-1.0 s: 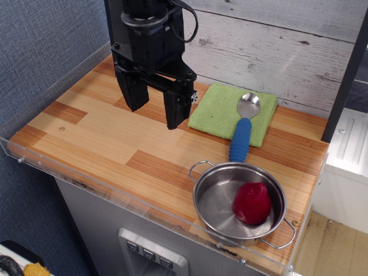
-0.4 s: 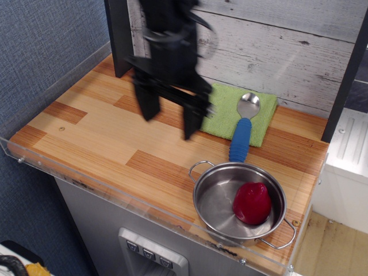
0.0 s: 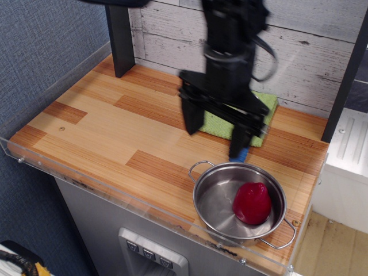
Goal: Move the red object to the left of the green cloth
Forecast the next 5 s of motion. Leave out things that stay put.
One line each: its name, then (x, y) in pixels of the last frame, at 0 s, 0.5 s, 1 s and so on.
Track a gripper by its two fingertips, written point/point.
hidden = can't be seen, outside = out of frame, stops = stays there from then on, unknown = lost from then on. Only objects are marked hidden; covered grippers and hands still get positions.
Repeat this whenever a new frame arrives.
red cone-shaped toy: (252, 204) (252, 204) (252, 204) (253, 205) (253, 204) (250, 192) (227, 137) (174, 91) (156, 87) (150, 91) (144, 94)
black robot gripper: (193, 132)/(235, 156) (216, 160)/(258, 188) (231, 182)/(271, 213) (229, 197)/(263, 227) (231, 197)/(264, 225) (227, 185)/(260, 212) (205, 132)/(237, 155) (154, 89)/(183, 105) (137, 89)/(164, 99) (131, 93)/(158, 103) (125, 97)/(152, 106)

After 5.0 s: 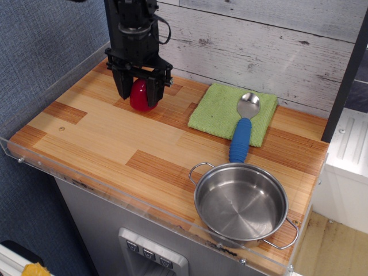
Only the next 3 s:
red cone-shaped toy: (144, 94) (148, 99) (152, 102) (156, 104) stops
black robot gripper: (125, 97)/(152, 106) (129, 100)/(158, 108) (131, 99)/(163, 109) (132, 95)/(167, 108) (138, 93)/(179, 107) (159, 104)/(196, 125) (164, 106)/(200, 129)

